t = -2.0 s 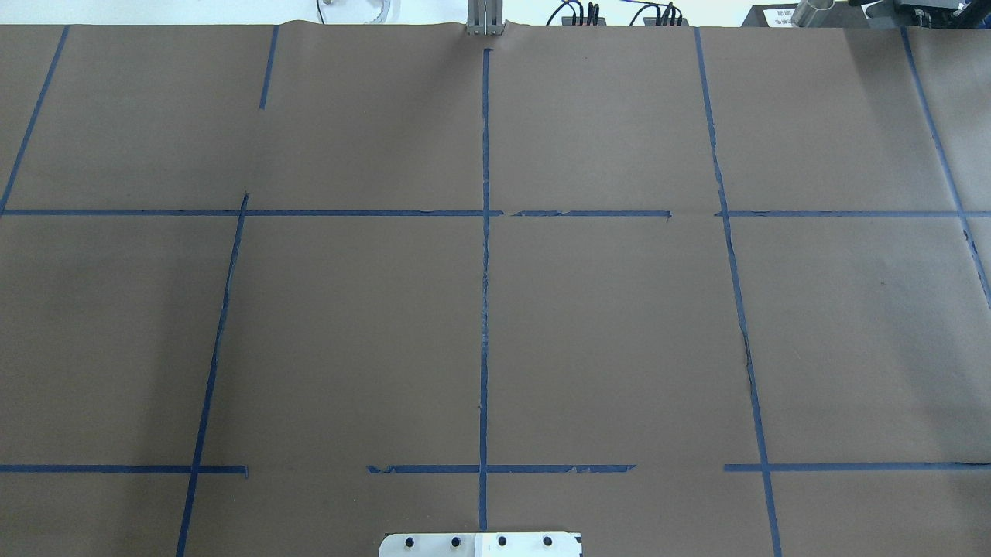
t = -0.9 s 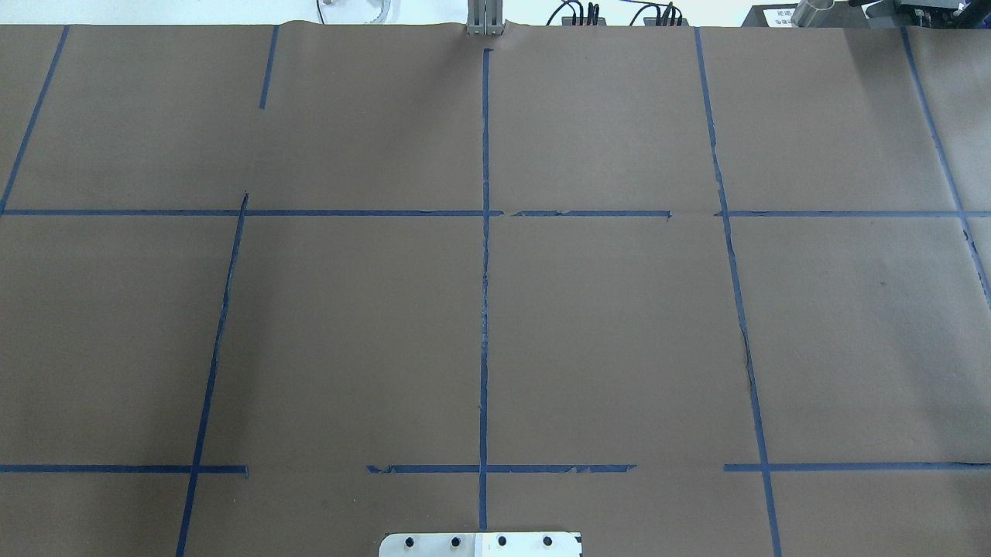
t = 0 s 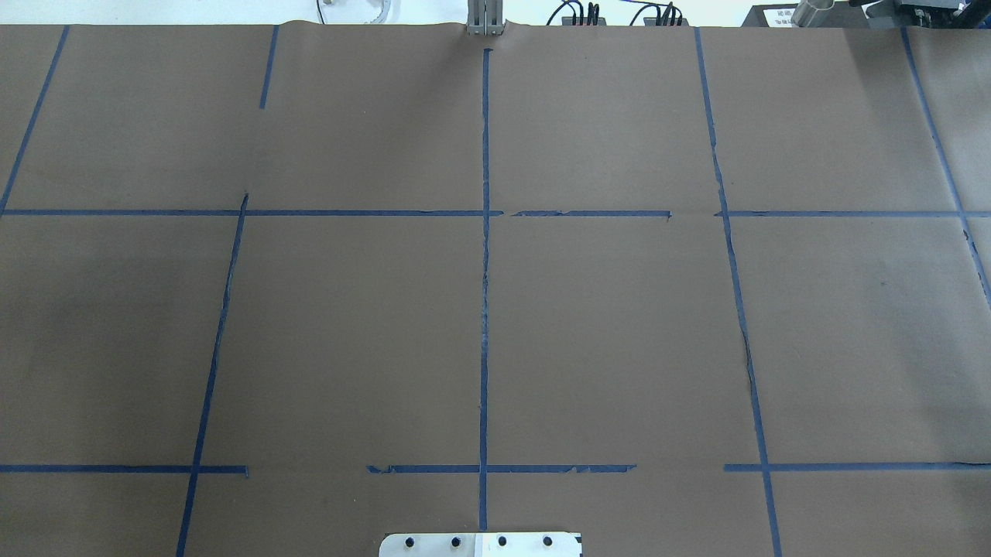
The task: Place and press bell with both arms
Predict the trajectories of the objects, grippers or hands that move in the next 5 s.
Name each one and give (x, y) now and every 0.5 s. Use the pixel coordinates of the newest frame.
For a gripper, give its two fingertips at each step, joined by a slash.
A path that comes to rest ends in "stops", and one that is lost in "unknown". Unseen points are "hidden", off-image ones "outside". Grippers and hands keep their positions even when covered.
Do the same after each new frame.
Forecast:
light blue bell: hidden hidden hidden hidden hidden hidden hidden hidden hidden (127, 228) (319, 230)
robot's left gripper: outside outside outside outside outside outside outside outside outside/(2, 343) (113, 252)/(153, 259) (302, 253)/(345, 253)

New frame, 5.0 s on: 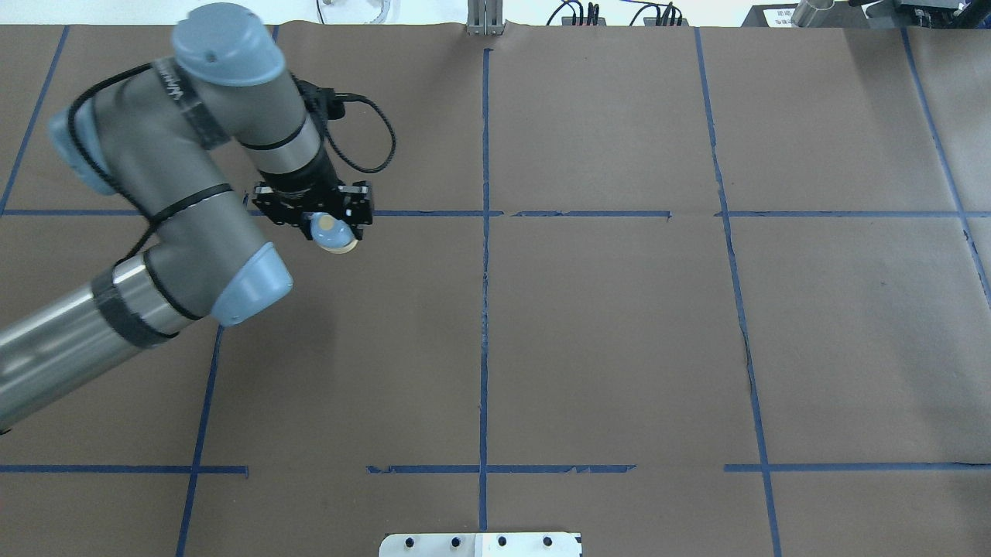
light blue bell: (334, 231) (449, 216) (474, 220) (480, 224) (478, 224) (478, 224) (478, 224) (478, 224) (478, 224) (478, 224) hidden
robot's left gripper: (315, 251)/(358, 250) (429, 233)/(468, 227) (462, 243)/(499, 235) (461, 241)/(513, 230) (427, 219)/(485, 210) (270, 226)/(334, 230) (25, 228)/(89, 248) outside outside outside outside
robot's right gripper: outside outside outside outside outside outside (987, 253)/outside (803, 221)/(862, 213) (599, 233)/(662, 231) (475, 209)/(525, 214) (463, 190)/(464, 190)

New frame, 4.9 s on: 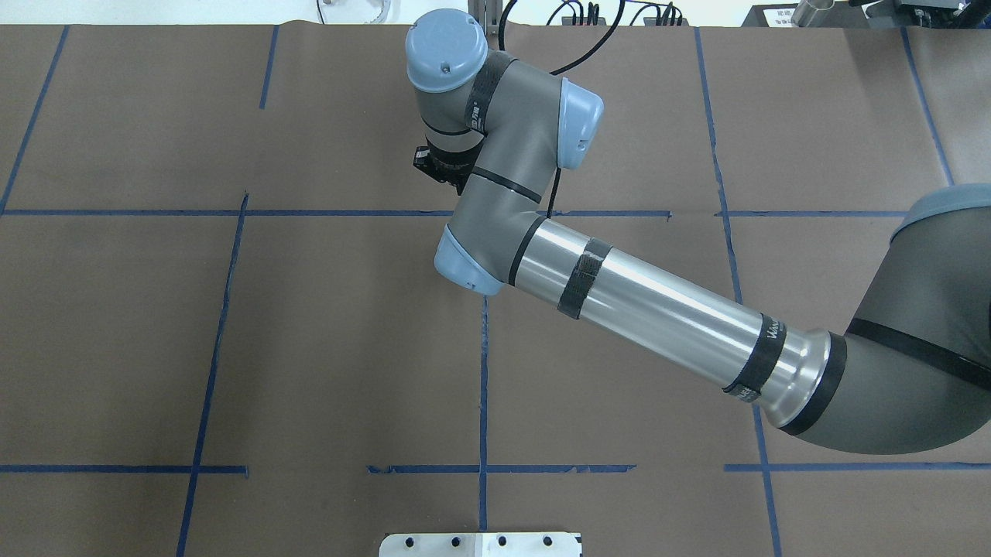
robot's right gripper: (458, 190)/(468, 191) (471, 202)/(471, 202) (472, 209)/(472, 209) (476, 218)/(476, 218) (469, 195)/(469, 195) (490, 166)/(515, 171) (630, 171)/(689, 171) (841, 205)/(903, 191) outside outside outside

